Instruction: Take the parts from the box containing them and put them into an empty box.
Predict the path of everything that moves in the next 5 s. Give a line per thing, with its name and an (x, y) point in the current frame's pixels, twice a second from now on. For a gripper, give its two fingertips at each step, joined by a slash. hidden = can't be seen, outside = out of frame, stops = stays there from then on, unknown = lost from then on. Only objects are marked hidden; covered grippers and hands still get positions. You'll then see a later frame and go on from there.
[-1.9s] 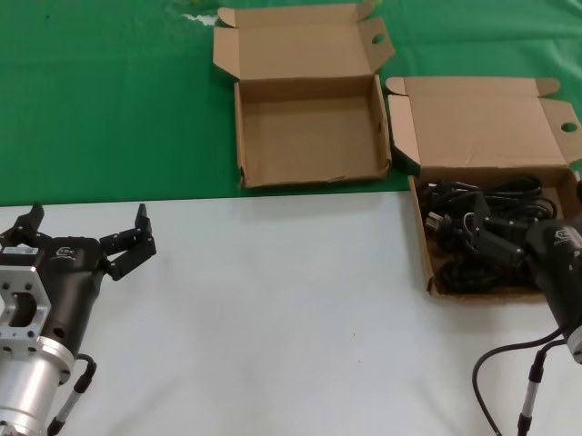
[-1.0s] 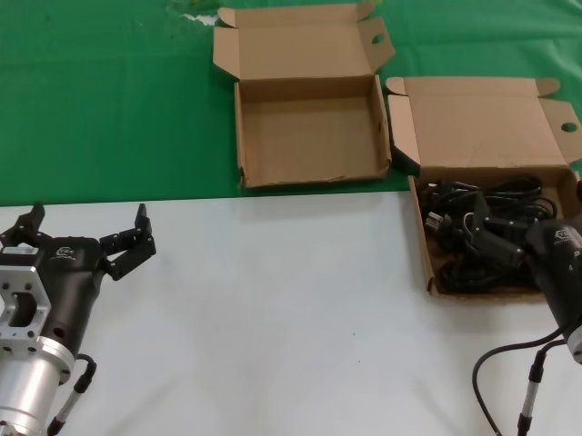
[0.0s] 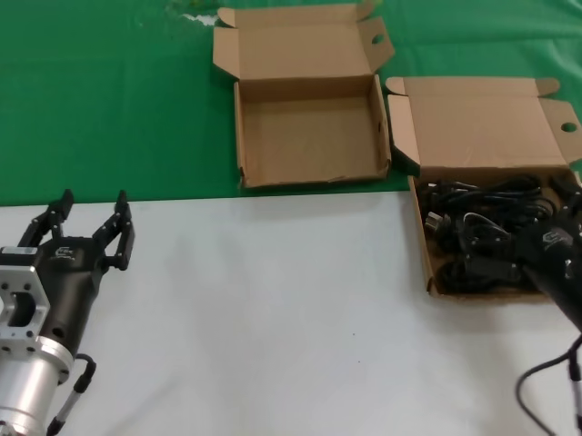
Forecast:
bundled black power cord: (493, 231) (493, 231) (493, 231) (493, 231) (493, 229) (497, 219) (504, 211) (514, 189) (506, 141) (430, 118) (348, 111)
robot's left gripper: (68, 194)/(121, 194) (86, 190)/(106, 191) (92, 190)/(100, 190) stops
robot's right gripper: (463, 222)/(550, 179) (487, 253)/(547, 180) (525, 265)/(553, 178) (519, 263)/(539, 181) (512, 252)/(529, 181) (511, 239)/(520, 198) (523, 225)/(527, 209) (535, 200)/(538, 188) (519, 142)/(524, 129) (434, 124)/(438, 111) (352, 116)/(355, 103)

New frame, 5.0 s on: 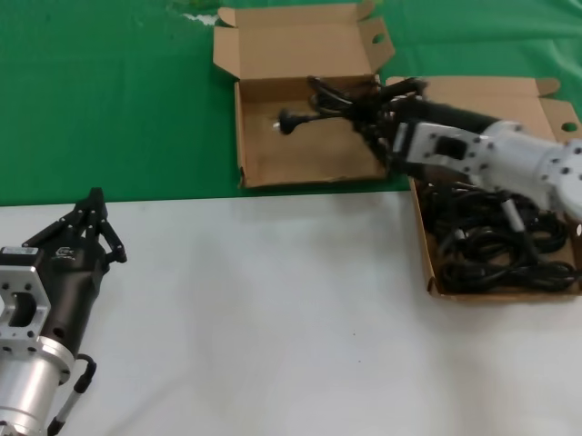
bundled black power cord: (348, 111) (318, 123) (322, 127) (327, 131) stops
robot's left gripper: (93, 190)/(99, 190) (93, 190)/(99, 190) (93, 190)/(99, 190) (93, 190)/(99, 190) (93, 190)/(99, 190) (93, 190)/(99, 190) (93, 190)/(99, 190) (92, 190)/(100, 190) (84, 191)/(108, 191) (64, 194)/(124, 195) (46, 201)/(137, 202)
robot's right gripper: (352, 116)/(355, 103) (315, 125)/(317, 113) (305, 130)/(307, 117) (318, 135)/(321, 113) (344, 130)/(356, 78) (394, 137)/(421, 63) (439, 160)/(479, 75) (443, 169)/(488, 84) (434, 171)/(494, 93) (433, 174)/(509, 109) (443, 179)/(531, 130)

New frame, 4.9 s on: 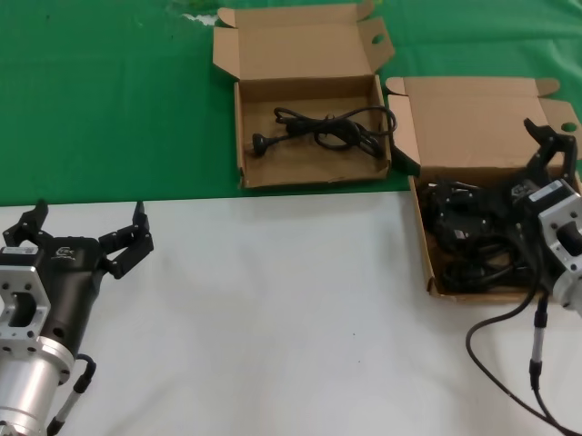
robot's right gripper: (440, 177)/(526, 125) (458, 185)/(552, 152) (483, 196)/(580, 182) stops

